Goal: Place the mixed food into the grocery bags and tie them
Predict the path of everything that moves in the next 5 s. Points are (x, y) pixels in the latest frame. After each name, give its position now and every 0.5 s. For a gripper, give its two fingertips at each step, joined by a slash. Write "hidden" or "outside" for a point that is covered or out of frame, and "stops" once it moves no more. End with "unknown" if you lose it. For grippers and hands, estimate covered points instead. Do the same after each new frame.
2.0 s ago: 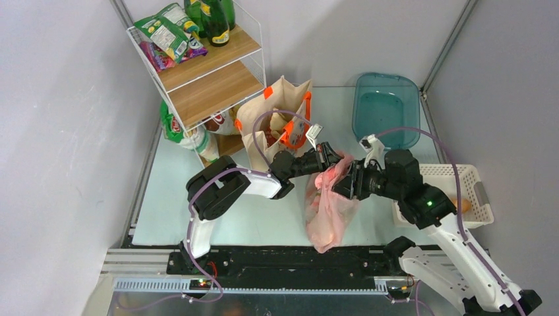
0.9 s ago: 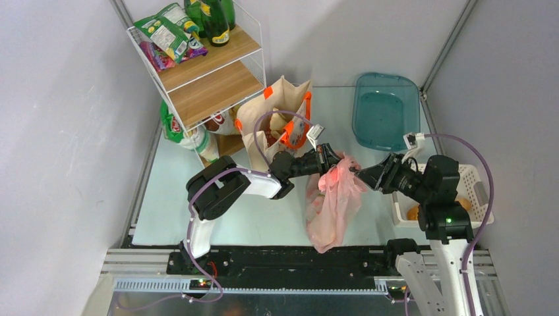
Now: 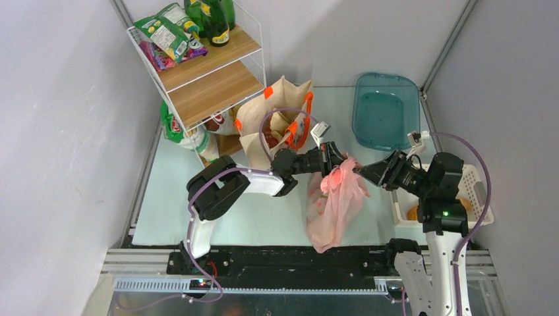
robot's left gripper: (363, 172)/(363, 172) (363, 173)/(363, 173) (362, 174)/(362, 175) (362, 175)/(361, 175) (361, 176)/(361, 176) (360, 177)/(360, 177) (352, 179)/(352, 180) (336, 178)/(336, 179) (301, 177)/(308, 181) (258, 172)/(273, 173) (301, 179)/(317, 184)

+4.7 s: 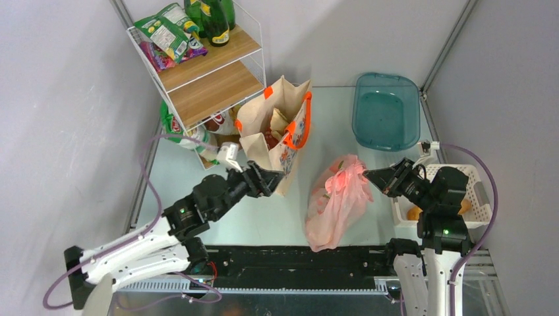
robot's left gripper: (267, 172)/(284, 173) (308, 180)/(324, 186) (322, 181)/(332, 185) (326, 182)/(332, 184) (331, 185)/(331, 185) (322, 179)/(322, 179) (315, 177)/(315, 177) (309, 182)/(309, 182) (306, 185)/(306, 185) stops
robot's right gripper: (365, 172)/(365, 172) (365, 173)/(365, 173) (364, 173)/(364, 173) (364, 173)/(364, 173) (364, 173)/(364, 173) (375, 170)/(375, 170) (386, 172)/(386, 172) (396, 175)/(396, 175) (380, 174)/(390, 181) (369, 182)/(375, 189) (373, 183)/(373, 183)

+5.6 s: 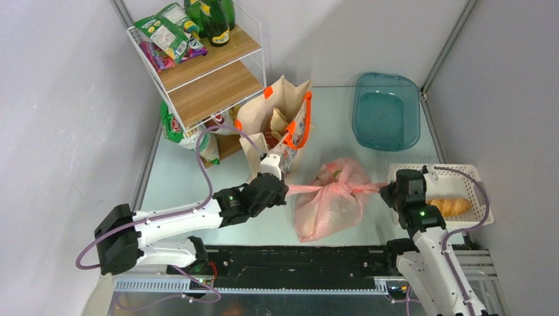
pink plastic bag: (333, 199) (332, 192) (331, 192) (331, 190) (333, 192) (333, 192) (332, 194) (332, 195) (332, 196) (335, 185) (342, 162)
beige tote bag with orange handles: (274, 134) (274, 134) (274, 134) (274, 134) (274, 134) (275, 134) (287, 152) (285, 158) stops
robot's left gripper: (286, 186)/(286, 186) (288, 168)/(288, 168) (284, 183)/(284, 183) (242, 147)/(270, 148) (221, 133)/(247, 128) (242, 124)/(242, 124) (266, 141)/(266, 141) (249, 143)/(249, 143) (251, 148)/(251, 148) (255, 151)/(255, 151) (255, 152)/(255, 152)
robot's right gripper: (383, 188)/(383, 188) (386, 171)/(386, 171) (389, 182)/(389, 182) (375, 157)/(398, 169) (317, 120)/(342, 128) (293, 126)/(294, 127) (318, 165)/(318, 165) (307, 174)/(324, 176) (343, 170)/(363, 187) (337, 183)/(350, 198) (359, 183)/(359, 183)

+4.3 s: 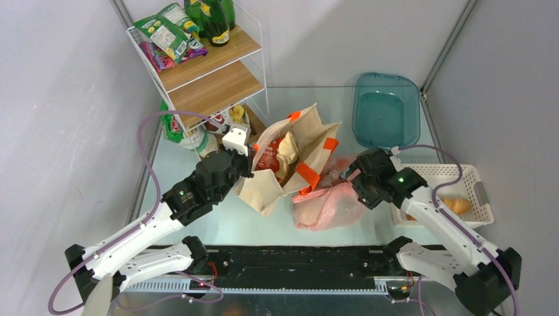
pink plastic bag: (332, 196) (339, 172) (346, 149) (321, 136) (281, 139) (275, 141) (269, 142) (271, 145) (271, 147) stops
beige tote bag with orange handles: (286, 160) (284, 160) (282, 160) (278, 161) (273, 163) stops
robot's left gripper: (255, 149)/(255, 149) (255, 152)/(255, 152) (255, 152)/(255, 152) (247, 149)/(247, 149) (241, 151)/(241, 151) stops
robot's right gripper: (341, 177)/(358, 197) (352, 191)/(352, 191) (364, 153)/(364, 153) (327, 106)/(327, 106) (274, 131)/(274, 131) (275, 139)/(275, 139) (266, 151)/(266, 151) (262, 141)/(282, 142) (270, 117)/(288, 115) (269, 139)/(281, 138) (273, 130)/(294, 130)

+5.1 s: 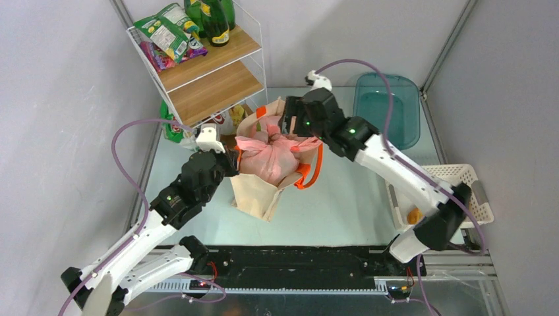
pink plastic bag: (273, 151) (273, 149) (279, 144) (300, 135) (316, 131) (318, 133) (320, 132) (326, 130) stops
beige tote bag with orange handles: (272, 161) (272, 160) (277, 157) (297, 150) (313, 145) (314, 146) (317, 146) (324, 145) (328, 145) stops
robot's left gripper: (238, 151)/(238, 151) (238, 151)/(238, 151) (238, 151)/(238, 151) (255, 138)/(255, 138) (262, 127)/(282, 130) (317, 110)/(330, 116) (326, 138)/(337, 140) (321, 129)/(343, 132) (269, 119)/(295, 122) (202, 172)/(228, 167) (179, 167)/(203, 157)
robot's right gripper: (281, 122)/(302, 123) (317, 145)/(330, 150) (307, 164)/(307, 164) (345, 128)/(345, 128) (351, 138)/(351, 138) (349, 138)/(349, 138) (356, 137)/(356, 137) (360, 126)/(370, 129) (370, 125)/(390, 128) (370, 166)/(392, 167) (369, 170)/(390, 170)

